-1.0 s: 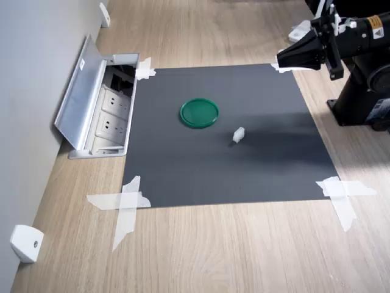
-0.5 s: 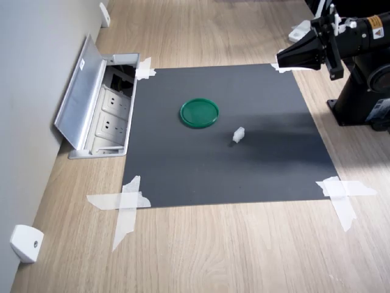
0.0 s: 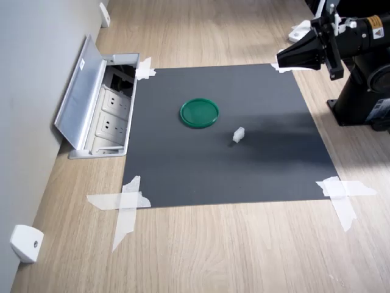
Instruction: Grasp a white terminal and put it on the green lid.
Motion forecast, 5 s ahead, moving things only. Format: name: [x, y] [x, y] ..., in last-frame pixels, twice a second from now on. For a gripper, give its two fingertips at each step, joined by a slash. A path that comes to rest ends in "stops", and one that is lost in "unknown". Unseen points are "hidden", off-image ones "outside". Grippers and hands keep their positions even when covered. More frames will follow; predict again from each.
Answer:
white terminal: [239, 135] [239, 135] [239, 135] [239, 135] [239, 135] [239, 135] [239, 135] [239, 135] [238, 135] [237, 130] [213, 108]
black robot gripper: [277, 56]/[279, 65] [277, 56]/[279, 65] [271, 45]/[274, 54] [262, 66]/[270, 79] [253, 87]/[266, 105] [245, 106]/[262, 128] [237, 117]/[253, 138] [231, 124]/[248, 145] [235, 132]/[244, 143] [236, 127]/[242, 135] [213, 106]/[218, 114]

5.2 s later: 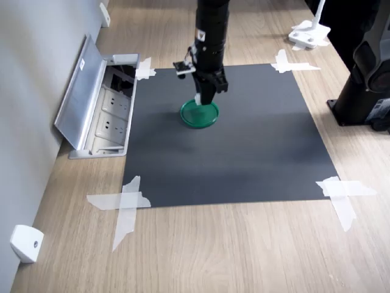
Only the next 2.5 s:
black robot gripper: [202, 96]/[206, 104] [201, 104]/[207, 112] [196, 85]/[207, 101] [218, 47]/[223, 57] [261, 25]/[264, 37] [277, 38]/[278, 50]

